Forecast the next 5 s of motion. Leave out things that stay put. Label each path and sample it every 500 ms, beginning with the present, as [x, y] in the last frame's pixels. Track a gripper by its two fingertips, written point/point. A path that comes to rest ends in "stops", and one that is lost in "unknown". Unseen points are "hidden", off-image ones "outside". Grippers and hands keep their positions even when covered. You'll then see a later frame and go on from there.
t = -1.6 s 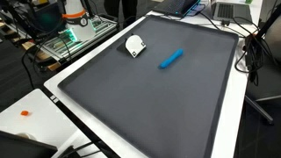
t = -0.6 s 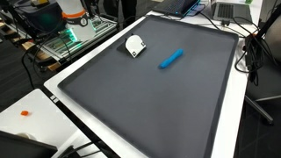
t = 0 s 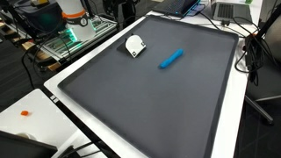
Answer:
white dough scraper: [135, 46] [135, 46] [135, 46] [135, 46] [135, 46] [135, 46] [137, 45] [138, 45] [140, 42] [146, 34] [158, 29]
gripper: [116, 19]/[133, 13] [122, 24]/[138, 19] [124, 30]/[140, 29] [126, 35]/[141, 36] [129, 37]/[144, 38] [132, 39]/[145, 40] [137, 41]/[141, 41] [140, 41]/[141, 41] [142, 39]/[142, 39] [146, 30]/[146, 29] [154, 23]/[155, 23]

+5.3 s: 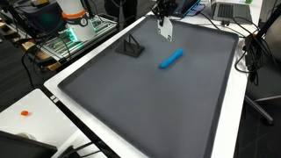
white dough scraper: [165, 29] [179, 33] [183, 40] [185, 43] [185, 45] [185, 47] [184, 48] [184, 49] [183, 49] stops
gripper: [161, 25]/[162, 25] [173, 31]/[174, 31] [177, 38]/[177, 38] [179, 41]/[179, 41] [180, 43]/[180, 43] [180, 44]/[180, 44] [179, 46]/[179, 45] [178, 47]/[178, 47] [178, 47]/[178, 46] stops

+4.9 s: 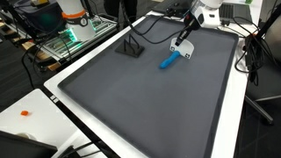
white dough scraper: [182, 48] [182, 47] [181, 45] [182, 41] [181, 40] [179, 43] [176, 45] [176, 47] [176, 50] stops
gripper: [176, 45]/[177, 45] [176, 44]/[177, 44] [176, 43]/[176, 42] [178, 37]/[178, 37] [175, 38]/[175, 38] [170, 41]/[171, 41] [171, 43]/[171, 42] [171, 45]/[171, 44] [171, 47]/[171, 46] stops

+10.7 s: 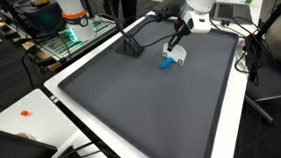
white dough scraper: [174, 54] [175, 52] [176, 51] [177, 51] [175, 53] [173, 55] [171, 57] stops
gripper: [169, 51]/[169, 50] [169, 50]/[170, 49] [171, 48]/[171, 48] [171, 49]/[171, 48] [168, 52]/[169, 51] [167, 53]/[167, 53] stops

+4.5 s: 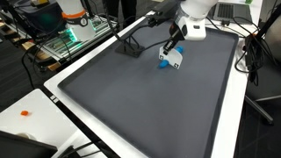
white dough scraper: [170, 57] [170, 56] [171, 54] [170, 44] [162, 33] [153, 32] [144, 33] [138, 36] [138, 40] [138, 43] [137, 45]
gripper: [165, 54]/[165, 54] [165, 53]/[165, 53] [165, 52]/[165, 51] [164, 43]/[165, 42] [158, 27]/[159, 27] [144, 23]/[145, 23] [138, 26]/[139, 25] [138, 31]/[139, 31] [139, 35]/[140, 35] [139, 38]/[140, 38] [139, 40]/[140, 40]

